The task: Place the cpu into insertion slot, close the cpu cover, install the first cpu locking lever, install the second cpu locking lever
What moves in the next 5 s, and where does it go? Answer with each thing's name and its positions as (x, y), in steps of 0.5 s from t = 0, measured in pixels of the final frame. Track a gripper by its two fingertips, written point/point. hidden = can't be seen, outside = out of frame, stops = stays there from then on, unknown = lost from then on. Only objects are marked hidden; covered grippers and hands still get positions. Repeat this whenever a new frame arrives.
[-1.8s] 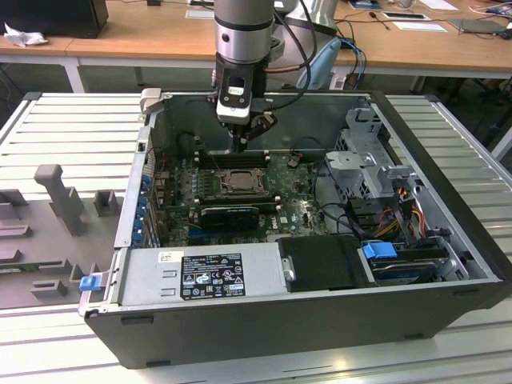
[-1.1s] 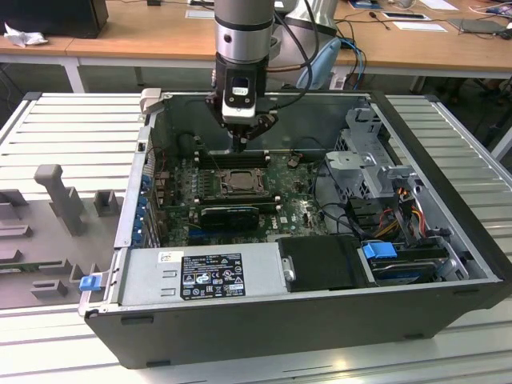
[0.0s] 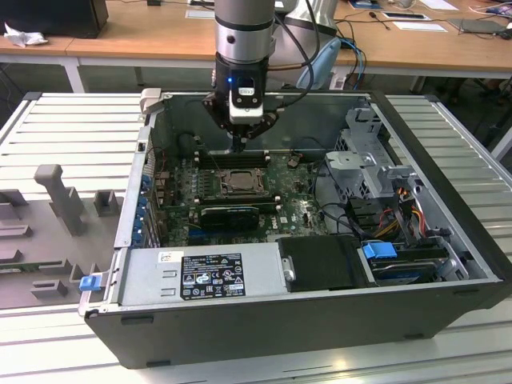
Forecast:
gripper: (239, 151)/(238, 151) (238, 151)/(238, 151) (238, 151)/(238, 151) (237, 152)/(237, 151) (234, 152)/(234, 152) (229, 152)/(229, 152) (226, 152)/(226, 152) (222, 152)/(222, 152) (217, 155)/(217, 155) (209, 156)/(209, 156) (203, 158)/(203, 158)

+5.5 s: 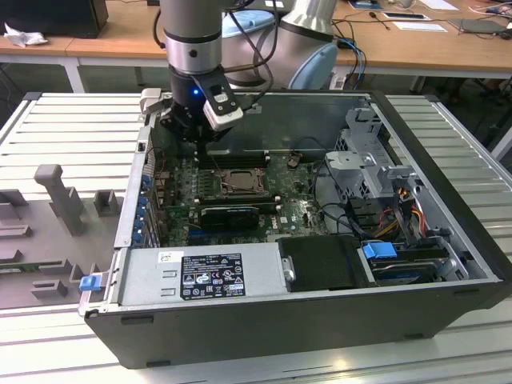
metal CPU locking lever: (212, 157) (212, 157) (214, 156) (218, 156) (223, 158) (228, 159) (233, 161) (238, 163) stops
gripper: (202, 157)/(202, 157) (200, 154)/(200, 154) (202, 151)/(201, 151) (213, 151)/(212, 151) (225, 152)/(224, 152) (237, 152)/(236, 152) (237, 151)/(237, 151) (240, 156)/(239, 156) (242, 159)/(242, 159) (244, 160)/(244, 160) (246, 161)/(246, 161)

